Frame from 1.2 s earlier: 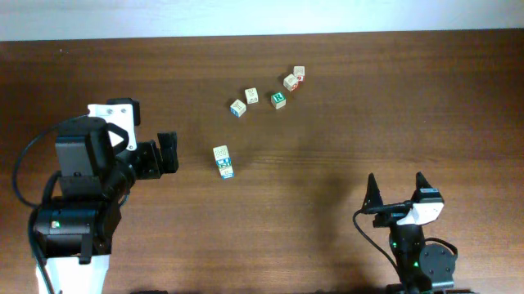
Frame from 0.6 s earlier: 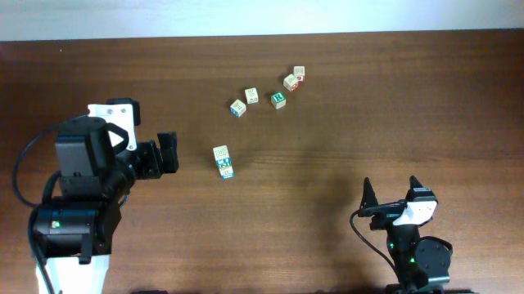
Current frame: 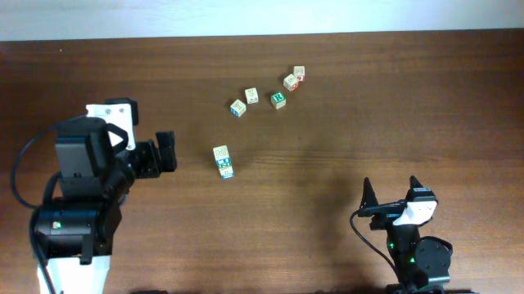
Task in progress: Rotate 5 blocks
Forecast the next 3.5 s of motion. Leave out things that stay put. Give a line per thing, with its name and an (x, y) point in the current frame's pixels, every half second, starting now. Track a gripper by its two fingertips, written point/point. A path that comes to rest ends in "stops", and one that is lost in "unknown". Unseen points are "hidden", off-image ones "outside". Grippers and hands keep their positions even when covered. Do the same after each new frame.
robot's left gripper: (123, 130)/(170, 128) (127, 153)/(177, 162) (134, 181)/(179, 187) stops

